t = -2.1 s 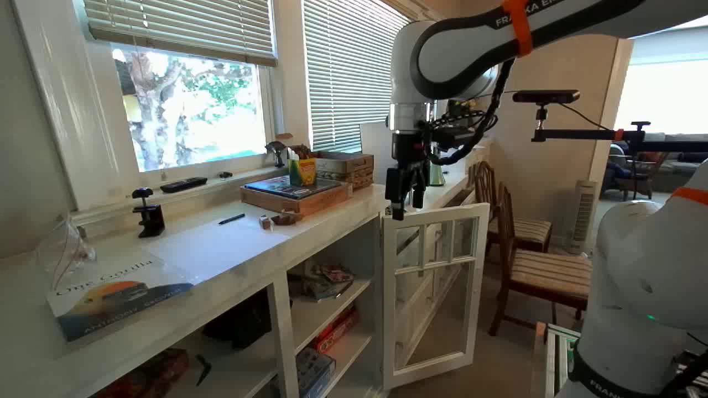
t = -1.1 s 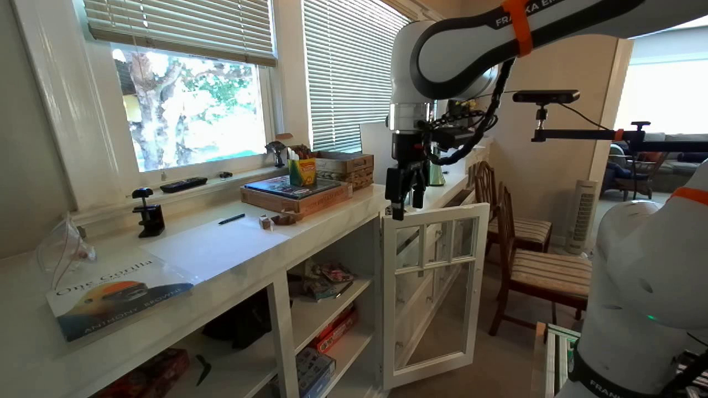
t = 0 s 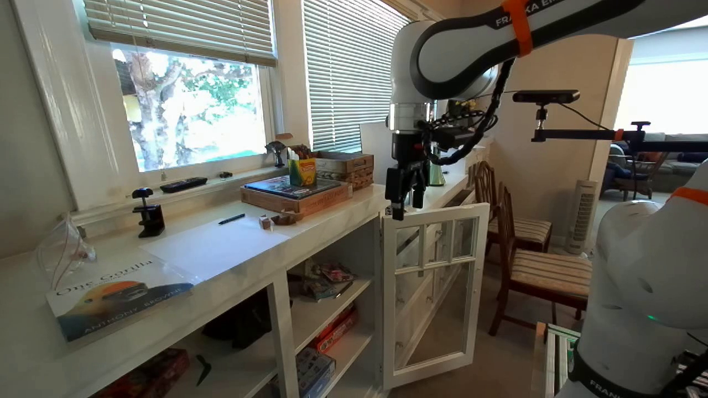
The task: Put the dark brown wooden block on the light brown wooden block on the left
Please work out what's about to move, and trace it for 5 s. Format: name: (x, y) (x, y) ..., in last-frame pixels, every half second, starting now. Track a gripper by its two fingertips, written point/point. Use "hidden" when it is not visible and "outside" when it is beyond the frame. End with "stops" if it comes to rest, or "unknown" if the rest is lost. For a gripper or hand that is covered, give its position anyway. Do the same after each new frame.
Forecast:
gripper: (417, 208)/(400, 220) (415, 210)/(389, 220) (384, 191)/(356, 197) (384, 191)/(356, 197) (384, 191)/(356, 197) (384, 191)/(356, 197) (384, 191)/(356, 197) (364, 180)/(338, 184) (322, 173)/(302, 179) (316, 182)/(297, 190) (311, 191)/(294, 203)

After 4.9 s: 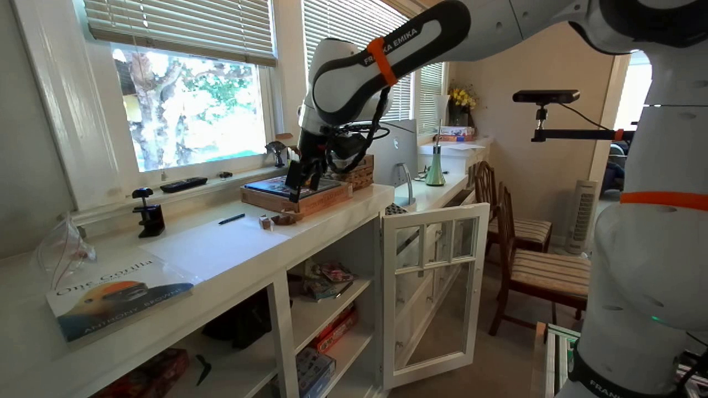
gripper: (313, 190)/(295, 202) (310, 191)/(291, 203) (300, 198)/(279, 209) (284, 202)/(263, 214) (283, 209)/(259, 220) (286, 206)/(262, 216) (281, 207)/(261, 220) (280, 208)/(262, 222) (279, 218)/(269, 227) (276, 219)/(274, 220) (276, 216)/(276, 216)

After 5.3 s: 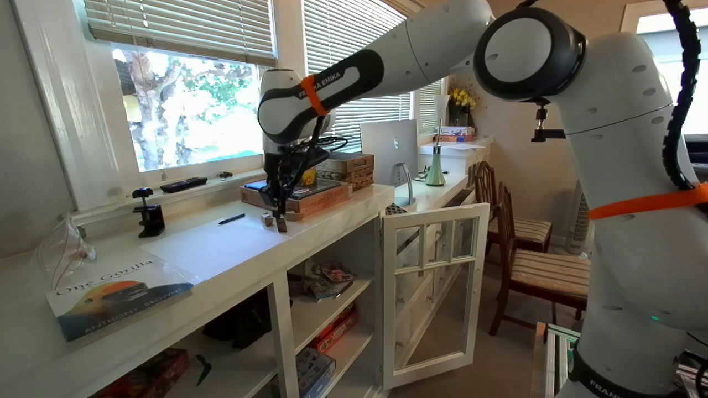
dark brown wooden block: (281, 224) (281, 225) (281, 226) (281, 226) (281, 226) (278, 217) (274, 208) (271, 203) (266, 205) stops
gripper: (282, 214)/(278, 217) (305, 207)/(287, 216) (300, 210)/(271, 220) (294, 213)/(263, 221) (287, 221)/(264, 226) (280, 225)/(272, 227) (281, 209)/(273, 210) (274, 202)/(266, 203) (269, 205)/(261, 207) stops

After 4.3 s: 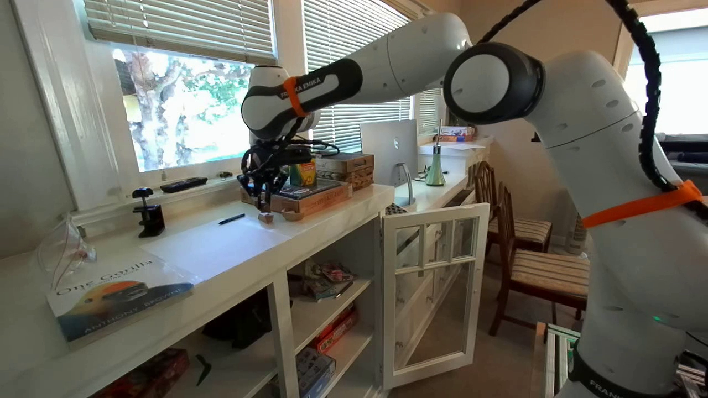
dark brown wooden block: (263, 207) (263, 208) (262, 210) (260, 212) (251, 221) stops
gripper: (268, 206)/(260, 208) (267, 208)/(259, 210) (266, 208)/(258, 210) (267, 208)/(257, 211) (275, 203)/(249, 209) (276, 202)/(248, 208) (270, 203)/(242, 211) (260, 209)/(241, 214) stops

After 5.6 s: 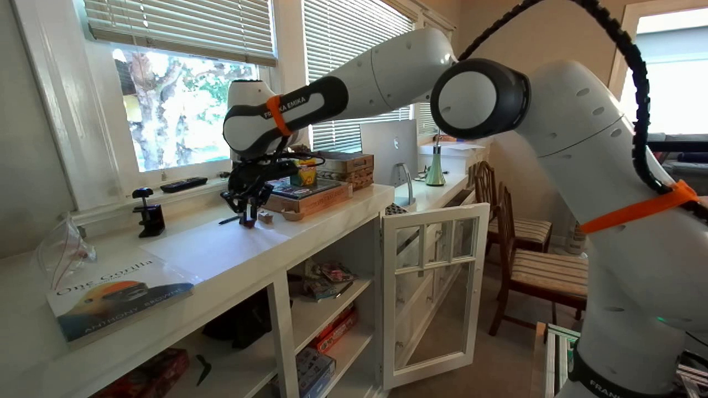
dark brown wooden block: (248, 222) (251, 215) (253, 207) (258, 205) (263, 207) stops
gripper: (254, 219)/(245, 222) (253, 219)/(245, 222) (259, 206)/(252, 208) (263, 206)/(256, 208) (269, 206)/(261, 209) (271, 209)/(264, 212) (279, 206)/(257, 214) (292, 200)/(264, 209) (303, 196)/(275, 205) (302, 202)/(274, 208) (315, 200)/(288, 206)

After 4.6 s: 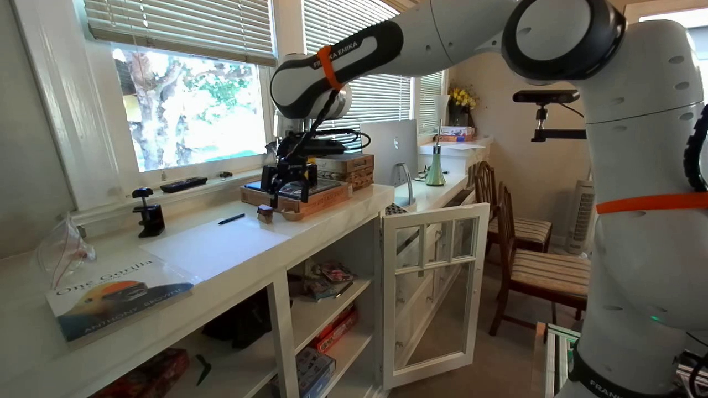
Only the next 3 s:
gripper: (304, 203)/(276, 209) (317, 199)/(291, 205) (325, 201)/(298, 207) (325, 201)/(298, 206) (321, 197)/(295, 202) stops

